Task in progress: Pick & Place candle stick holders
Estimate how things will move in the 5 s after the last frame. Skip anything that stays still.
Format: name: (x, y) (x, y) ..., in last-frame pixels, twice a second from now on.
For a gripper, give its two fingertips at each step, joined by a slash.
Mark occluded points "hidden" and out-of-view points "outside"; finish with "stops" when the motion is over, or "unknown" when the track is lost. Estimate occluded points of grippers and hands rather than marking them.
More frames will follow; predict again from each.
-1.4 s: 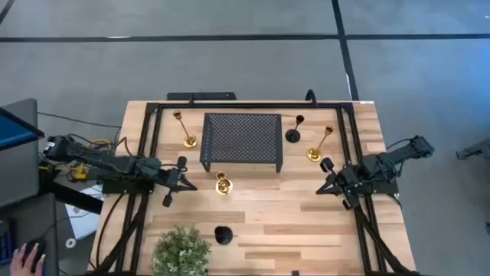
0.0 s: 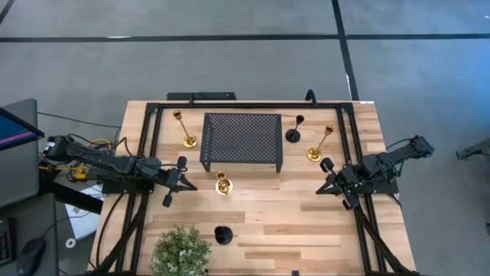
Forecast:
robot's left gripper: (197, 190)/(197, 190) (197, 190)/(197, 190) (197, 190)/(197, 190) (197, 190)/(197, 190) (197, 190)/(197, 190) (197, 190)/(197, 190) (198, 189)/(197, 190) (198, 189)/(198, 189) (199, 187)/(198, 187) (202, 166)/(202, 167) (200, 146)/(200, 146)

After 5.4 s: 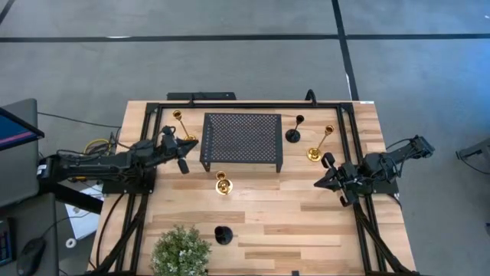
robot's right gripper: (314, 185)/(314, 185) (312, 178)/(312, 178) (312, 160)/(312, 160) (309, 171)/(309, 171) (295, 171)/(295, 171) (292, 146)/(292, 146) (317, 139)/(317, 139) (324, 145)/(324, 145) (329, 150)/(329, 150) (325, 152)/(325, 152) (326, 147)/(326, 147)

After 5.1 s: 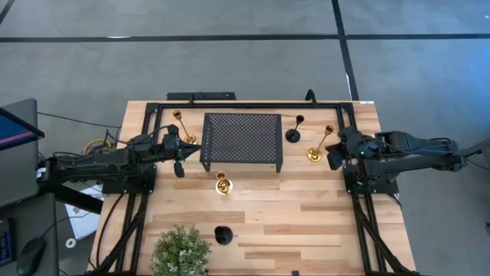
tall gold candlestick holder: (319, 145) (319, 145) (319, 145) (318, 147) (312, 153) (297, 149) (273, 131) (262, 118) (252, 112) stops
robot's right gripper: (325, 148)/(326, 148) (321, 143)/(329, 139) (321, 135)/(327, 132) (321, 136)/(322, 136) (315, 142)/(316, 142) (298, 139)/(298, 139) (271, 121)/(271, 121) (264, 103)/(264, 103) (251, 99)/(251, 99) (247, 98)/(247, 98) (246, 98)/(246, 98)

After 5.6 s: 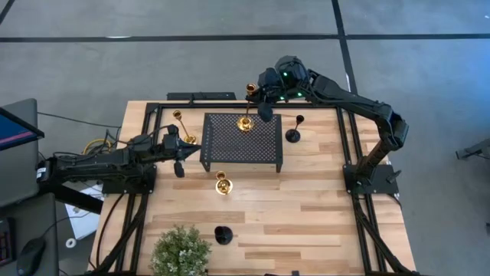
tall gold candlestick holder: (247, 110) (249, 109) (255, 109) (261, 110) stops
robot's right gripper: (246, 98)/(246, 98) (246, 98)/(246, 98) (255, 95)/(255, 95) (259, 98)/(259, 98) (259, 98)/(259, 98) (259, 100)/(260, 98) (269, 101)/(272, 93) (297, 124)/(299, 118) (309, 141)/(312, 137) (308, 153)/(311, 150) (296, 147)/(299, 144)

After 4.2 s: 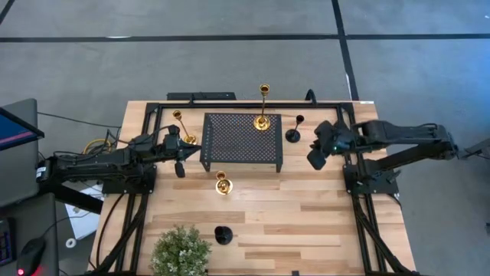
robot's right gripper: (310, 146)/(313, 143) (306, 155)/(309, 152) (297, 142)/(301, 139) (300, 145)/(303, 143) (308, 144)/(309, 144) (303, 151)/(303, 151) (304, 143)/(304, 143) (305, 140)/(305, 140) (305, 141)/(305, 141) (301, 143)/(304, 140) (294, 140)/(299, 135)

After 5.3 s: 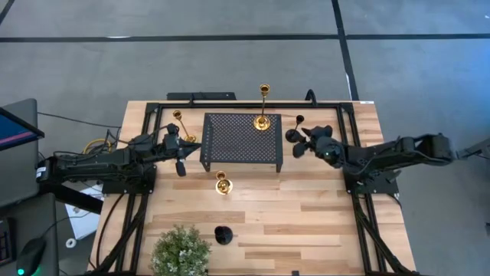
black candlestick holder: (295, 130) (295, 130) (294, 130) (297, 129) (307, 124) (303, 126) (289, 132) (272, 135) (253, 135) (244, 132) (241, 128)
robot's right gripper: (295, 131)/(300, 128) (291, 130)/(300, 126) (291, 124)/(296, 122) (293, 124)/(293, 124) (310, 117)/(310, 117) (305, 117)/(305, 117) (288, 125)/(288, 125) (272, 128)/(272, 128) (247, 130)/(247, 130) (241, 123)/(241, 123) (240, 121)/(240, 121)

